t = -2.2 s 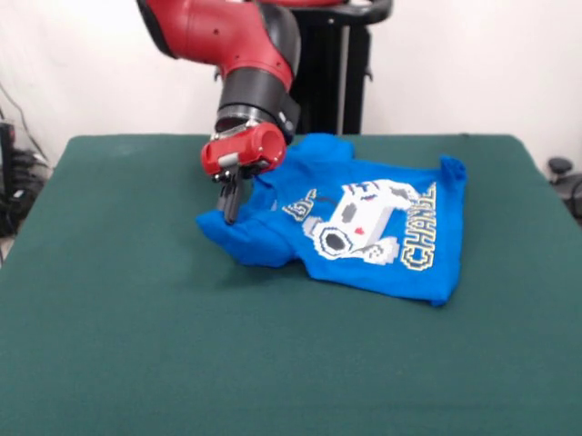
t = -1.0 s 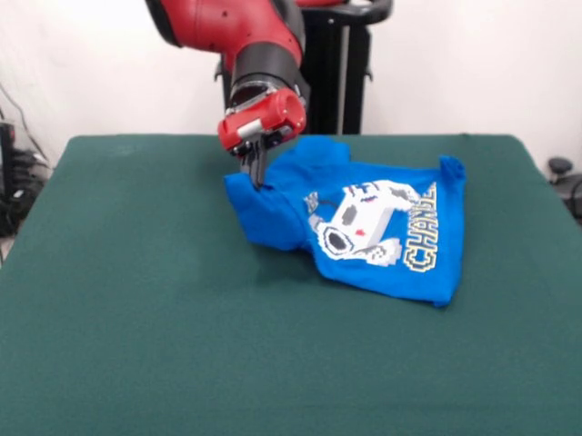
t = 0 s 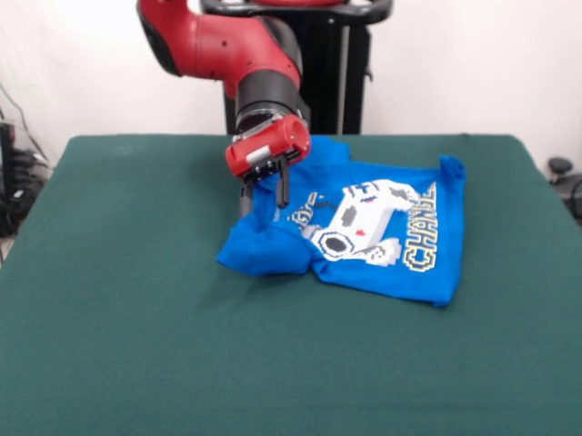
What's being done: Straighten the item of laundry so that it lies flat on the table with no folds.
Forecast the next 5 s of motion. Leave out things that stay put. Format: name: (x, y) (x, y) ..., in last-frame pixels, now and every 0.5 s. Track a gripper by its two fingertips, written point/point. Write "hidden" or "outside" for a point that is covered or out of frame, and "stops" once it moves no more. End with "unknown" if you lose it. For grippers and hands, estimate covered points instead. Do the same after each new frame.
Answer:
gripper: (275, 205)/(249, 217) (275, 204)/(248, 216) (245, 196)/(217, 204) (195, 175)/(169, 177) (177, 172)/(153, 175) (183, 178)/(159, 183) (214, 202)/(190, 207) (266, 243)/(241, 250) (311, 295)/(291, 298) (332, 306)/(315, 306) (339, 298)/(322, 297)

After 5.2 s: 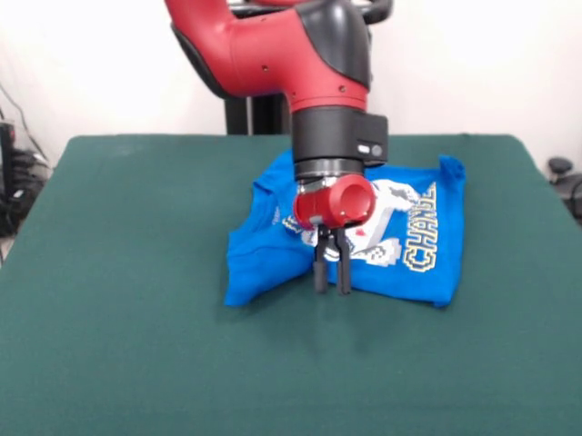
blue printed T-shirt: (351, 225) (351, 225) (351, 225) (350, 225) (347, 223) (341, 223) (339, 223) (337, 223) (337, 223) (342, 223) (346, 223)
gripper: (339, 294)/(322, 292) (315, 296)/(302, 291) (300, 291)/(289, 283) (295, 291)/(284, 282) (269, 285)/(259, 276) (244, 277)/(236, 268) (228, 267)/(220, 258) (190, 242)/(184, 234) (183, 235)/(178, 227) (214, 237)/(205, 228) (254, 234)/(242, 226)

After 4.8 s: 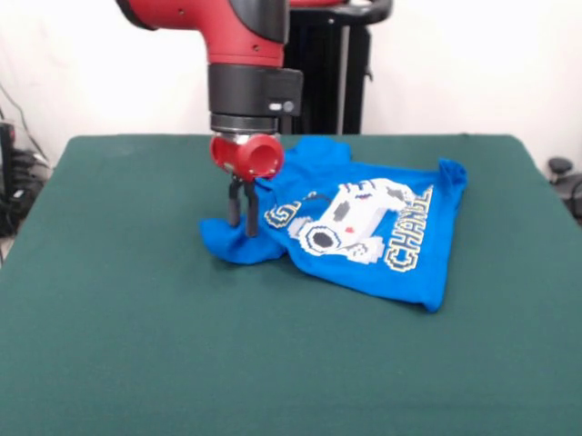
gripper: (245, 235)/(233, 227) (258, 236)/(246, 227) (260, 238)/(247, 229) (237, 243)/(226, 231) (188, 257)/(179, 244) (163, 273)/(154, 260) (153, 270)/(144, 257) (116, 253)/(111, 242) (128, 243)/(124, 234) (177, 239)/(170, 233) (202, 240)/(194, 238)

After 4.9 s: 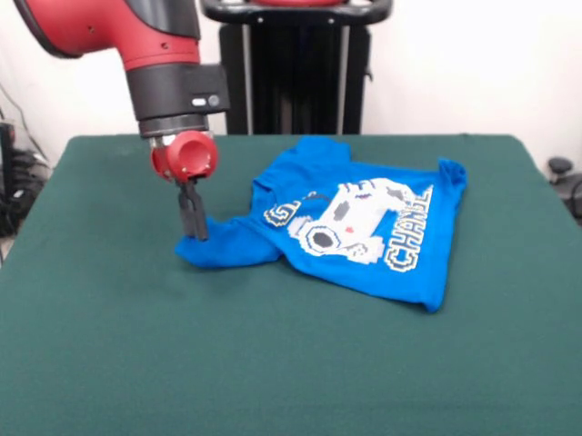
blue printed T-shirt: (339, 223) (341, 223) (346, 223) (350, 223) (348, 224) (341, 227) (336, 228) (325, 233) stops
gripper: (198, 239)/(190, 236) (222, 244)/(213, 241) (249, 241)/(237, 237) (276, 247)/(260, 240) (265, 271)/(248, 258) (236, 273)/(231, 268) (202, 276)/(202, 276) (156, 269)/(156, 269) (95, 250)/(95, 250) (110, 260)/(110, 260) (125, 267)/(125, 267)

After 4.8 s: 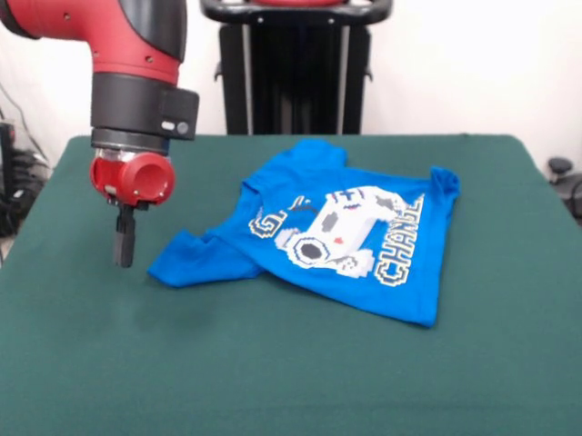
gripper: (119, 264)/(119, 264) (137, 268)/(137, 268) (167, 250)/(167, 250) (184, 240)/(184, 240) (198, 246)/(198, 246) (197, 250)/(197, 250) (185, 260)/(185, 260) (169, 267)/(169, 267) (181, 270)/(181, 270) (174, 266)/(174, 266) (169, 264)/(164, 263)

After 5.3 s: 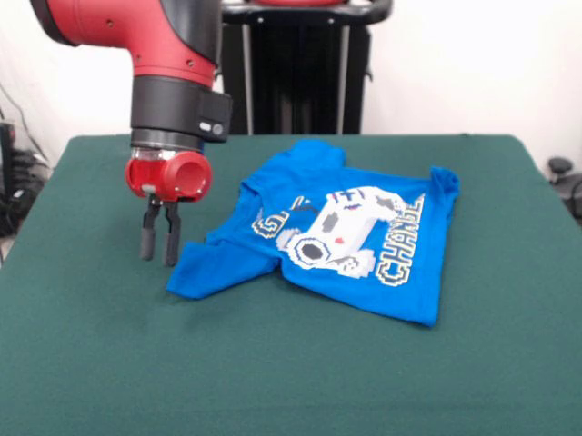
gripper: (164, 264)/(148, 259) (146, 252)/(130, 247) (170, 241)/(154, 236) (190, 241)/(175, 237) (201, 248)/(187, 243) (219, 259)/(205, 253) (232, 264)/(219, 257) (245, 269)/(231, 261) (238, 275)/(223, 264) (194, 270)/(183, 260) (170, 258)/(170, 258)

